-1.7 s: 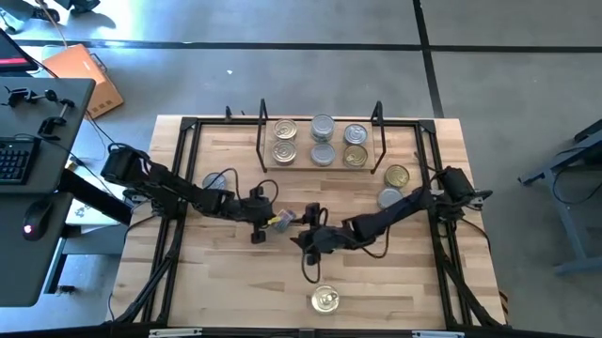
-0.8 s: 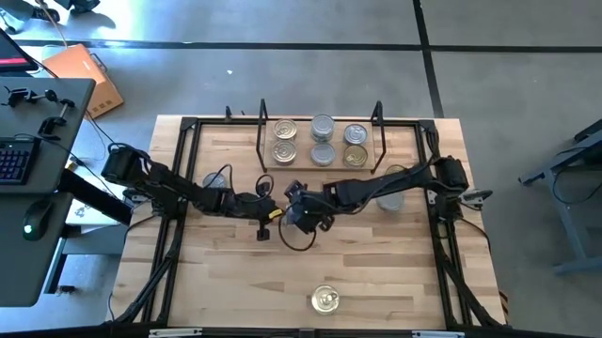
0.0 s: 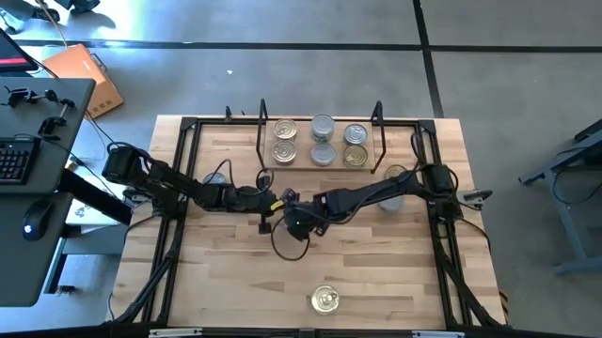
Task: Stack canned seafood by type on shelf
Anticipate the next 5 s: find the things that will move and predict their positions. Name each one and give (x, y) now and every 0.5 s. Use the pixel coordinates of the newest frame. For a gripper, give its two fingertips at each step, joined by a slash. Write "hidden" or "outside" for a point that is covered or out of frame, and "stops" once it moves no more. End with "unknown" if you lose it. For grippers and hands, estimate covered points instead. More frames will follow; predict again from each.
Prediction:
blue-labelled can with gold lid: hidden (279, 229) (276, 229) (271, 230) (266, 231) (268, 208) (276, 170) (282, 139) (283, 125) stops
robot's left gripper: (287, 206)/(287, 206) (284, 204)/(284, 204) (265, 222)/(265, 222) (272, 223)/(272, 223) (272, 219)/(272, 219) (255, 214)/(255, 214) (252, 220)/(252, 220) stops
robot's right gripper: (298, 218)/(288, 208) (292, 227)/(284, 213) (285, 231)/(276, 219) (281, 235)/(276, 220) (273, 237)/(267, 222) (268, 238)/(264, 227) (278, 195)/(277, 184) (284, 131)/(285, 121) (285, 127)/(286, 116) (284, 132)/(285, 120) (284, 136)/(285, 121)

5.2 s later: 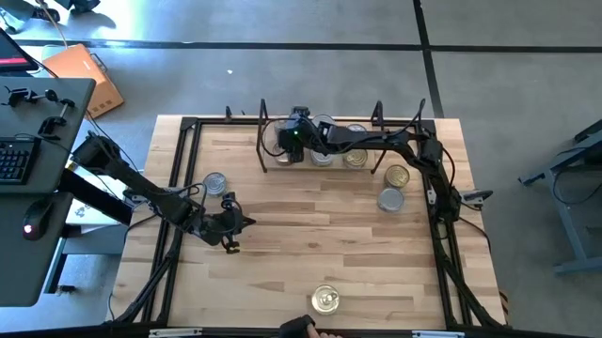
robot's left gripper: (255, 222)/(255, 222) (255, 222)/(255, 222) (252, 222)/(252, 222) (249, 224)/(249, 224) (255, 223)/(255, 223) (239, 201)/(239, 201) (230, 196)/(230, 196) (237, 199)/(237, 199) (242, 200)/(242, 200) stops
robot's right gripper: (285, 138)/(286, 122) (284, 135)/(287, 119) (278, 162)/(279, 145) (301, 227)/(300, 210) (323, 259)/(325, 241) (336, 258)/(344, 242) (361, 247)/(373, 235) (385, 220)/(401, 215) (387, 193)/(401, 189) (400, 182)/(402, 181) (389, 189)/(389, 189)

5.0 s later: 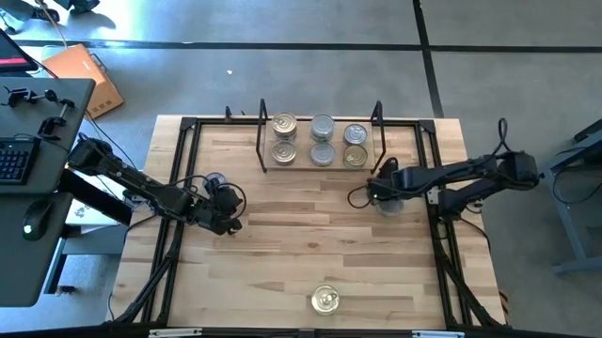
dark gold can: hidden (361, 206) (322, 219) (299, 229) (299, 230) (299, 230) (298, 230) (297, 231) (296, 233) stops
plain silver can: (389, 203) (390, 215) stops
robot's left gripper: (242, 201)/(242, 201) (242, 201)/(242, 201) (249, 205)/(249, 205) (254, 212)/(254, 212) (256, 215)/(256, 215) (259, 218)/(259, 218) (265, 225)/(265, 225) (282, 228)/(282, 228) (285, 231)/(285, 231) (277, 229)/(277, 229) (279, 233)/(279, 233)
robot's right gripper: (389, 189)/(389, 189) (361, 213)/(362, 213) (328, 228)/(328, 228) (299, 235)/(299, 235) (310, 242)/(310, 242) (351, 239)/(361, 225) (324, 245)/(330, 226) (305, 244)/(307, 224) (297, 244)/(301, 222) (302, 247)/(308, 229) (303, 252)/(307, 232)

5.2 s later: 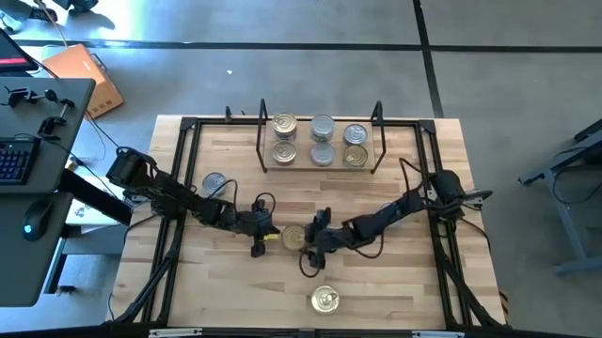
dark gold can: (293, 237) (290, 238) (290, 238) (290, 237) (291, 234) (292, 232) (292, 229) (293, 226) (293, 226) (295, 227) (313, 208)
robot's left gripper: (280, 233)/(280, 233) (280, 234)/(280, 234) (280, 234)/(280, 234) (276, 233)/(276, 233) (284, 230)/(284, 230) (289, 224)/(289, 224) (289, 220)/(289, 221) (290, 220)/(290, 220) (290, 219)/(290, 219) (290, 219)/(290, 219) (284, 221)/(284, 221)
robot's right gripper: (300, 249)/(303, 229) (294, 250)/(298, 229) (293, 246)/(297, 228) (303, 245)/(306, 230) (299, 246)/(301, 230) (299, 253)/(298, 237) (299, 252)/(296, 237) (298, 242)/(294, 228) (299, 243)/(294, 230) (293, 237)/(291, 228) (309, 230)/(309, 223)

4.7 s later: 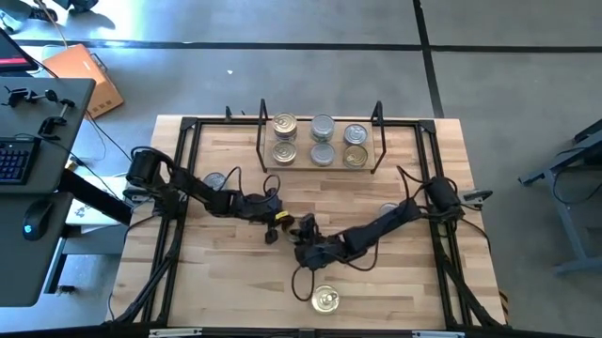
dark gold can: (295, 228) (325, 195) hidden hidden hidden hidden hidden hidden (356, 153) stops
robot's left gripper: (290, 222)/(290, 222) (281, 223)/(281, 223) (279, 225)/(279, 225) (279, 225)/(279, 225) (279, 225)/(279, 225) (279, 225)/(279, 225) (279, 225)/(279, 225) (279, 225)/(279, 225) (279, 226)/(279, 226) (280, 226)/(280, 226) (276, 247)/(276, 247)
robot's right gripper: (293, 239)/(292, 233) (320, 206)/(322, 199) (342, 163)/(344, 156) (349, 156)/(351, 149) (348, 155)/(351, 148) (347, 161)/(350, 151) (345, 165)/(351, 150) (340, 167)/(348, 153) (310, 202)/(316, 187) (310, 233)/(316, 217) (316, 253)/(321, 236)

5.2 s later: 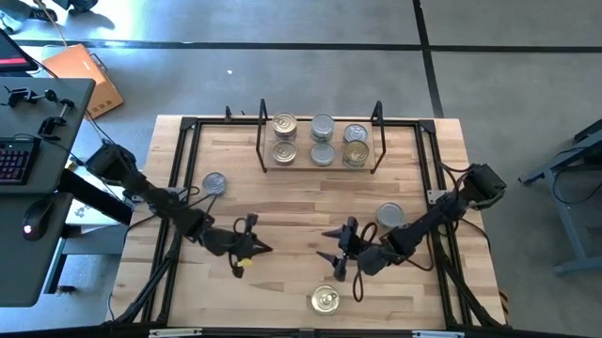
pale gold pull-tab can: (325, 300) (325, 300) (325, 300) (323, 295) (318, 282) (306, 241) (289, 240) stops
robot's left gripper: (273, 250)/(273, 250) (252, 242)/(252, 242) (242, 233)/(242, 233) (244, 226)/(244, 226) (246, 222)/(246, 222) (252, 226)/(252, 226) (272, 235)/(272, 235) (283, 231)/(283, 231) stops
robot's right gripper: (316, 251)/(322, 235) (316, 256)/(320, 239) (328, 292)/(328, 272) (328, 318)/(327, 305) (318, 285)/(318, 284) (305, 238)/(305, 238) (285, 238)/(285, 238) (284, 257)/(284, 257) (290, 259)/(290, 259) stops

